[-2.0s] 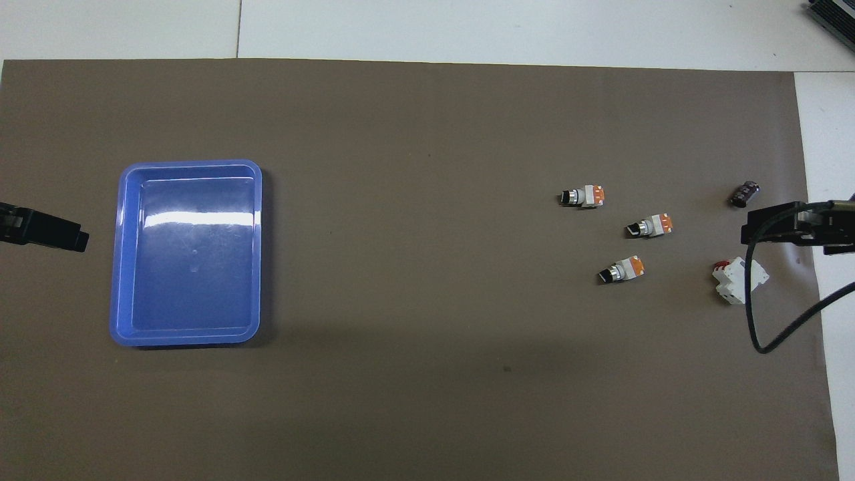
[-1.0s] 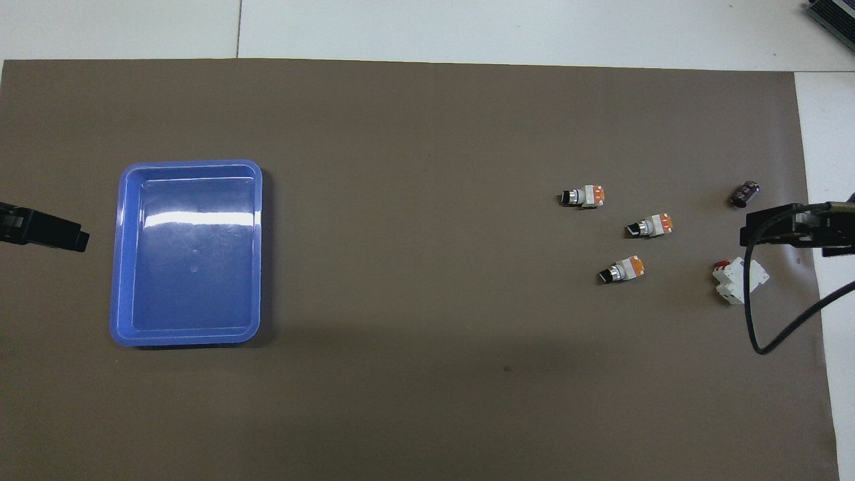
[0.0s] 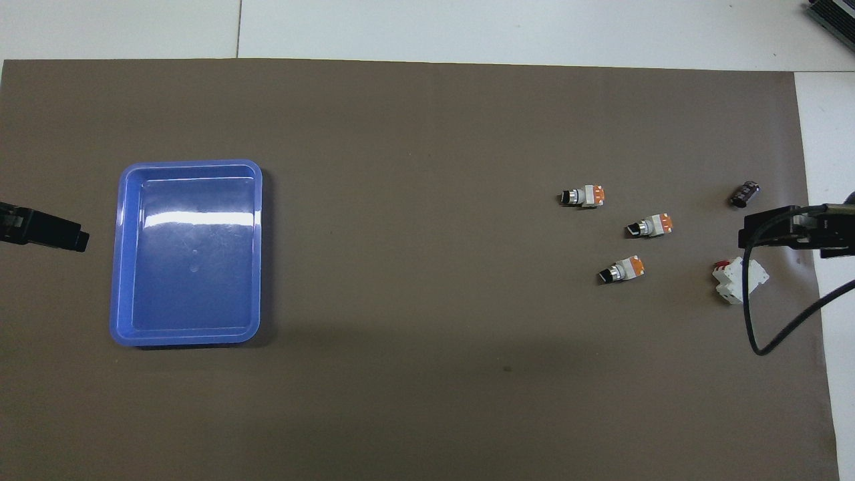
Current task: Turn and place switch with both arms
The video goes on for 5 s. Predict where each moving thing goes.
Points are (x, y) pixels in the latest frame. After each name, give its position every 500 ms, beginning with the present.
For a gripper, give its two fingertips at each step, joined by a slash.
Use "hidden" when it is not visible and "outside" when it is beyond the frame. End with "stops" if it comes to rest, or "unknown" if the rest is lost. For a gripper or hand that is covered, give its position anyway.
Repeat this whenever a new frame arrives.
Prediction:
robot's right gripper: (826, 251)/(747, 241) (826, 251)/(747, 241) (825, 251)/(747, 241) (822, 250)/(745, 242) (820, 257)/(744, 243) (815, 267)/(740, 250) (814, 272)/(739, 254) (815, 276)/(740, 258) (814, 279)/(740, 261) (812, 283)/(738, 263) (784, 262)/(717, 237)

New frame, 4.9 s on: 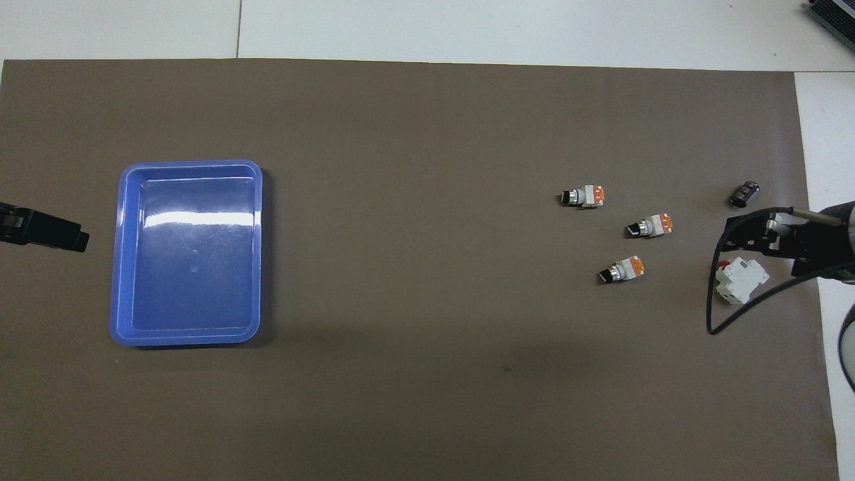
grey selector switch with black knob: (583, 196) (583, 196) (583, 196) (583, 196) (583, 196) (583, 196) (583, 196) (582, 194) (569, 180) (521, 158) (449, 166)
robot's left gripper: (77, 241)/(1, 228) (77, 241)/(1, 228) (77, 241)/(1, 228) (77, 241)/(1, 228) (77, 241)/(1, 228) (77, 241)/(1, 228) (77, 241)/(1, 228) (77, 241)/(1, 228) (77, 241)/(1, 228) (93, 235)/(19, 220) (206, 199)/(158, 185)
robot's right gripper: (798, 271)/(728, 247) (716, 264)/(661, 236) (622, 251)/(583, 214) (604, 213)/(596, 163) (601, 185)/(603, 133) (597, 199)/(598, 152) (590, 213)/(586, 169) (588, 211)/(584, 179) (582, 192)/(580, 172) (524, 169)/(523, 145) (447, 181)/(445, 153)

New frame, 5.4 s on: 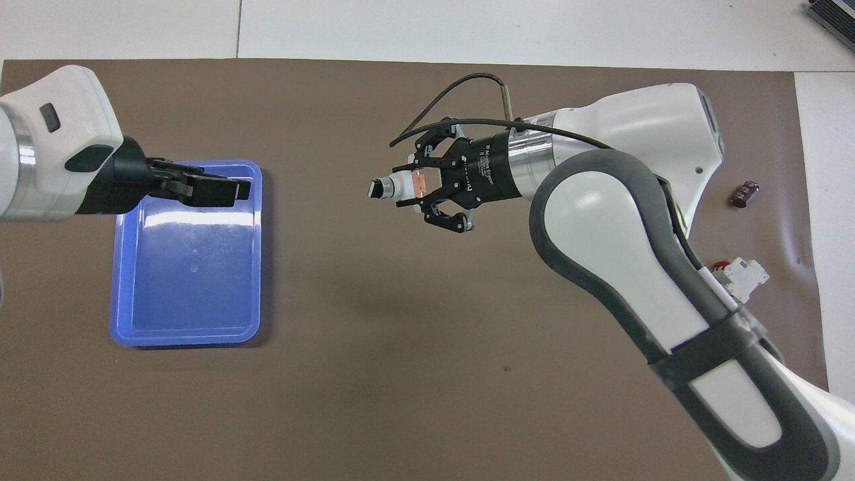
grey selector switch with black knob: (398, 186) (341, 195) (338, 196) (338, 195) (336, 199) (335, 204) (339, 206) (347, 202) (357, 192) (359, 193) (367, 206)
robot's left gripper: (263, 189)/(224, 175) (302, 193)/(281, 178) (314, 203)/(297, 187) (310, 201)/(307, 198) (309, 203)/(305, 201) (310, 208)/(306, 212) (315, 209)/(312, 215) (326, 196)/(325, 203) (332, 190)/(332, 198) (332, 190)/(332, 197) (351, 200)/(350, 208)
robot's right gripper: (379, 206)/(375, 177) (337, 213)/(334, 183) (340, 210)/(338, 181) (340, 211)/(338, 182) (338, 213)/(336, 183) (338, 221)/(335, 191) (342, 224)/(339, 193) (352, 214)/(349, 184) (357, 209)/(354, 179) (357, 209)/(354, 178) (383, 216)/(378, 143)

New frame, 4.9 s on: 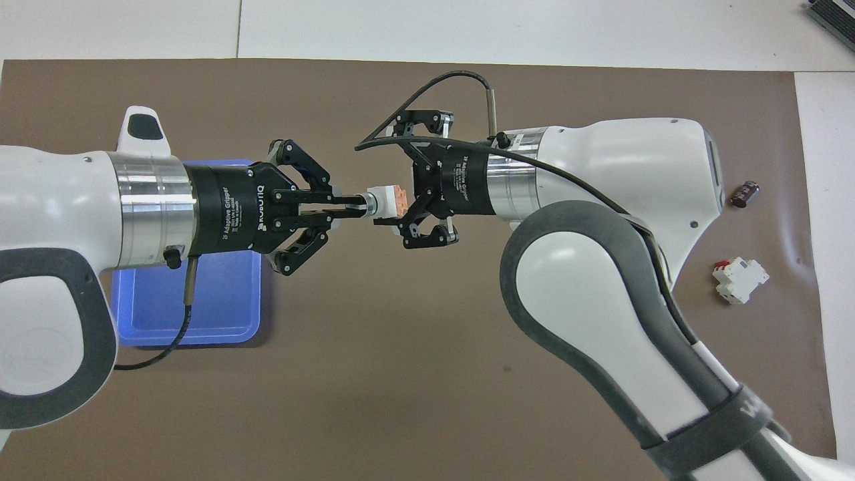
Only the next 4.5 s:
grey selector switch with black knob: (378, 202) (315, 231) (224, 301) (193, 306) (203, 291) (207, 282) stops
robot's left gripper: (354, 200)/(353, 208) (295, 233)/(293, 239) (207, 299)/(202, 302) (167, 316)/(162, 316) (185, 289)/(178, 288) (191, 252)/(140, 243) (134, 195)/(66, 182) (93, 203)/(18, 188) (83, 226)/(2, 216) (78, 236)/outside
robot's right gripper: (376, 217)/(371, 148) (430, 192)/(423, 118) (539, 195)/(502, 141) (659, 202)/(596, 179) (795, 213)/(721, 199) (847, 241)/(767, 226) (835, 244)/(757, 233) stops

